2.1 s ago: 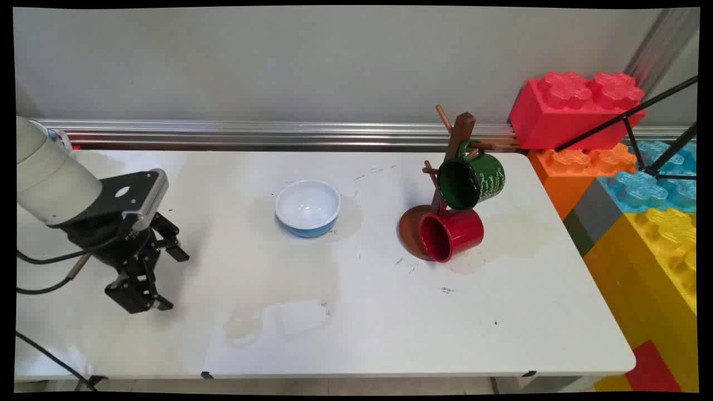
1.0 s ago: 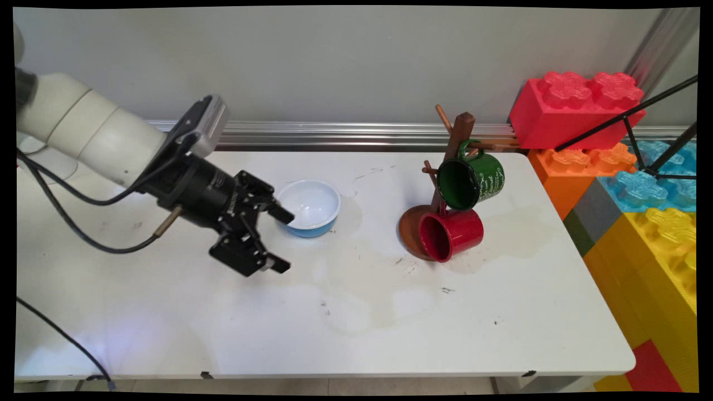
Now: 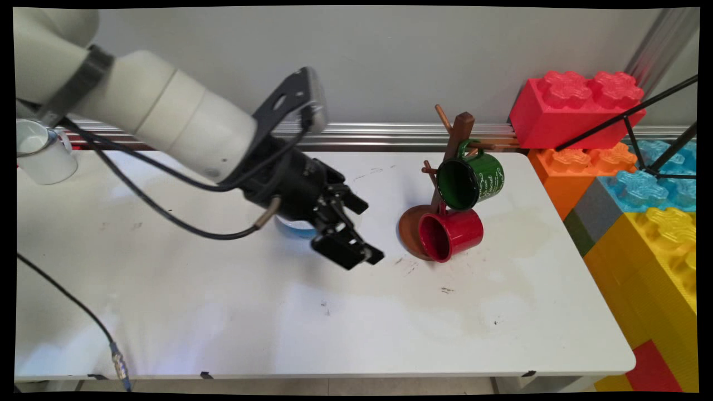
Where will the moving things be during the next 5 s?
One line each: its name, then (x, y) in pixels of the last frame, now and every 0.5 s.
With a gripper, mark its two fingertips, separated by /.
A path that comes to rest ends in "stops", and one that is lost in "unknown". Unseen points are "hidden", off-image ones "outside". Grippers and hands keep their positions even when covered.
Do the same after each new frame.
robot gripper: (382, 257)/(367, 207) (417, 254)/(400, 206) (451, 250)/(433, 205) (479, 243)/(459, 201) (494, 231)/(470, 191) (509, 219)/(481, 182) (515, 212)/(485, 176) (515, 207)/(485, 173) (514, 203)/(484, 170) (507, 199)/(480, 173) (496, 199)/(480, 183)

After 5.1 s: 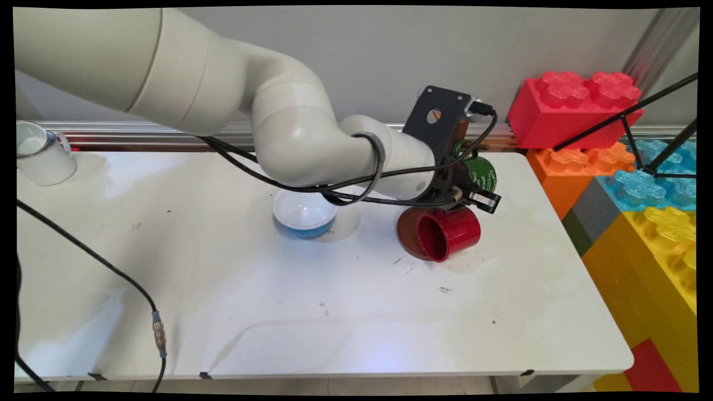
green mug: (465, 179) (471, 181) (485, 180) (491, 176) (494, 176) (497, 176) (508, 181) (523, 183) (525, 189) (495, 204) (454, 218)
robot gripper: (495, 199)/(480, 185) (498, 201)/(486, 188) (512, 199)/(501, 187) (516, 194)/(504, 183) (516, 194)/(506, 183) (517, 195)/(508, 184) (525, 204)/(517, 192) (538, 209)/(531, 196) (537, 216)/(531, 203) (503, 232)/(498, 219) (455, 247)/(453, 235)

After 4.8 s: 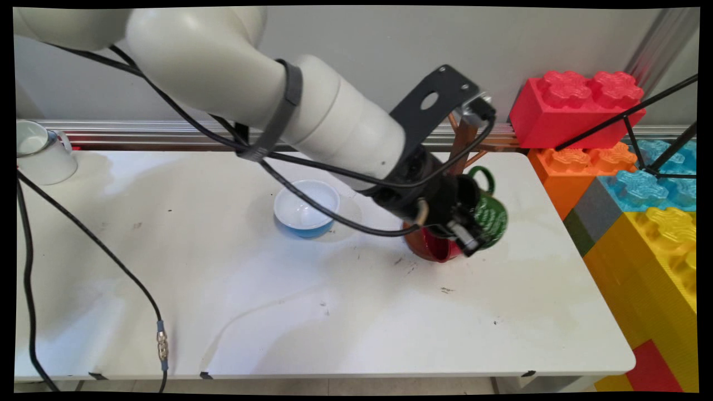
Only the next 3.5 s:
green mug: (478, 213) (418, 226) (373, 238) (339, 246) (321, 251) (307, 255) stops
robot gripper: (482, 242)/(479, 229) (416, 256)/(416, 244) (366, 267)/(368, 255) (330, 275)/(333, 263) (311, 279)/(315, 267) (296, 281)/(301, 270) stops

